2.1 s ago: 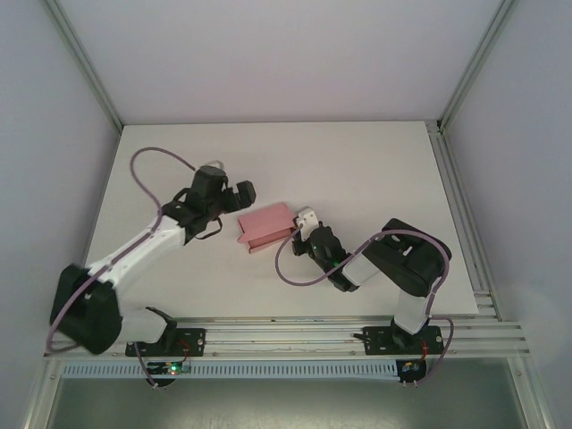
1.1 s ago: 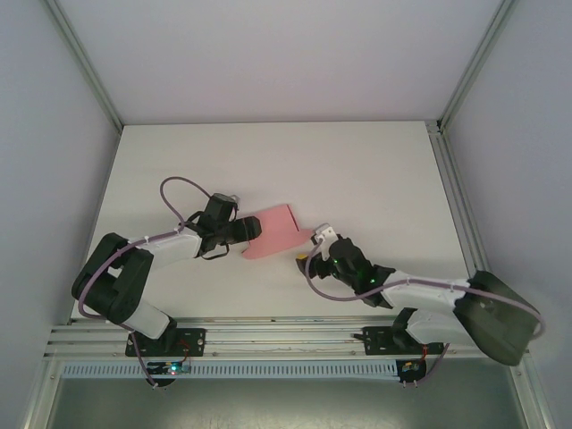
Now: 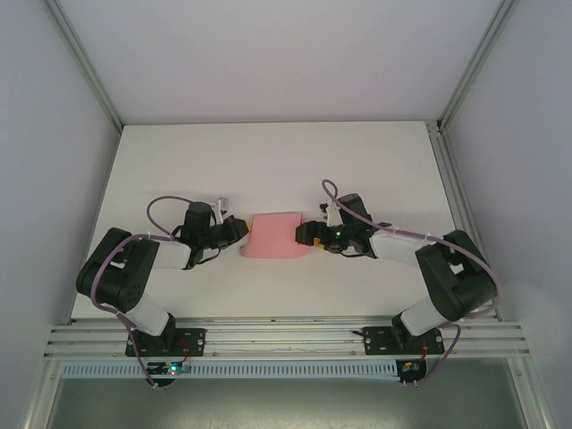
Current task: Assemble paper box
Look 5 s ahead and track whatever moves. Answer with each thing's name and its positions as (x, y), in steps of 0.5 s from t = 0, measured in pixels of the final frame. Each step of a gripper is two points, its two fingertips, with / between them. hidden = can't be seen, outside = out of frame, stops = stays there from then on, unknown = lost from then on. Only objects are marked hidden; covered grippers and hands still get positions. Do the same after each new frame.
pink paper box: (276, 234) (275, 230) (290, 214) (306, 204) (304, 207) (297, 210) (286, 221) (280, 230) (280, 230) (278, 229) (275, 228)
robot's left gripper: (249, 224)/(250, 224) (249, 225)/(250, 224) (254, 181)/(280, 199) (281, 200)/(290, 234) (284, 201)/(287, 216) (277, 204)/(280, 217) (264, 226)/(264, 238) stops
robot's right gripper: (295, 236)/(312, 240) (281, 226)/(289, 229) (297, 212)/(305, 217) (314, 197)/(319, 207) (311, 198)/(314, 211) (327, 175)/(340, 196) (323, 193)/(341, 181) (302, 220)/(311, 211) (304, 219)/(310, 213) (304, 217)/(304, 217) (300, 212)/(300, 212)

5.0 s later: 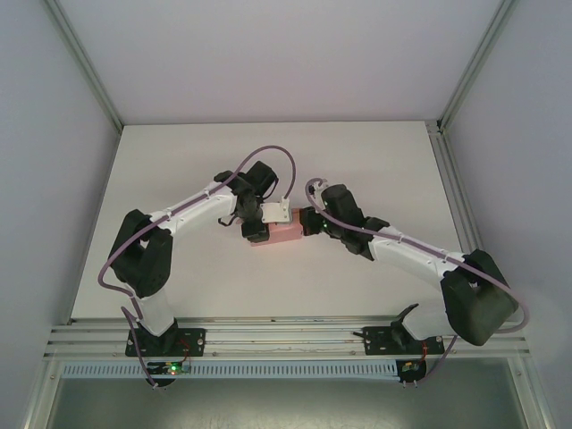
robot's left gripper: (263, 222)/(265, 235) (265, 219)/(268, 236) (264, 200)/(275, 230) (225, 213)/(247, 228) (237, 221)/(241, 223) (240, 215)/(240, 215) (242, 215)/(243, 215) (240, 214)/(241, 214) (240, 220)/(240, 220) stops
robot's right gripper: (300, 212)/(300, 212) (299, 214)/(299, 214) (298, 213)/(299, 213) (295, 210)/(296, 210) (295, 210)/(295, 210) (294, 215)/(294, 215) (294, 217)/(295, 217) (293, 216)/(293, 216) (291, 216)/(292, 216) (280, 219)/(307, 206) (285, 196)/(311, 193)

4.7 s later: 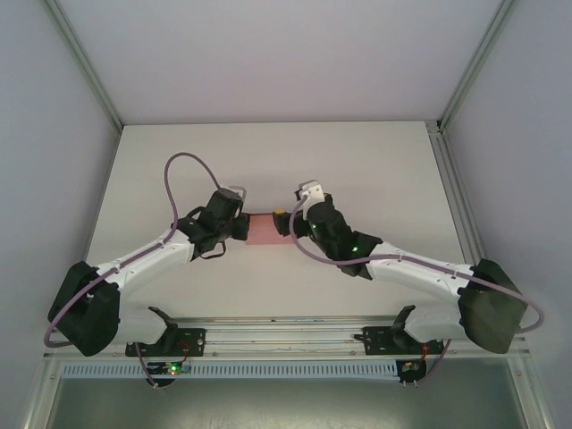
pink paper box: (270, 229) (271, 231) (273, 233) (272, 234) (272, 235) (273, 234) (278, 230) (282, 227) (284, 231) stops
robot's left gripper: (243, 219)/(243, 219) (243, 220)/(243, 220) (230, 228)/(251, 232) (226, 231)/(256, 231) (229, 238)/(248, 225) (238, 239)/(250, 233) (249, 234)/(255, 233) (257, 228)/(260, 228) (236, 215)/(266, 217) (188, 209)/(221, 205) (176, 221)/(210, 216)
robot's right gripper: (280, 207)/(311, 196) (288, 205)/(310, 204) (291, 207)/(309, 207) (290, 206)/(305, 206) (290, 207)/(305, 207) (290, 207)/(304, 208) (297, 208)/(299, 208) (305, 205)/(306, 205) (288, 201)/(305, 197) (281, 223)/(281, 187) (289, 241)/(274, 215)

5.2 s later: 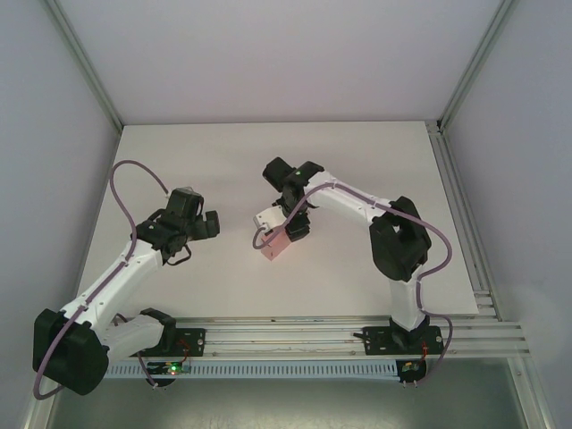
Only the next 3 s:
pink paper box: (282, 234) (283, 192) (290, 199) (291, 206) stops
robot's left gripper: (175, 222)/(209, 217) (172, 223)/(205, 216) (169, 224)/(203, 216) (171, 220)/(204, 212) (158, 207)/(190, 201) (169, 210)/(199, 208) (167, 201)/(197, 199)
robot's right gripper: (292, 233)/(282, 216) (289, 189)/(288, 175) (289, 209)/(291, 188) (288, 232)/(296, 201) (375, 191)/(409, 192) (375, 199)/(407, 200) (376, 192)/(408, 193)

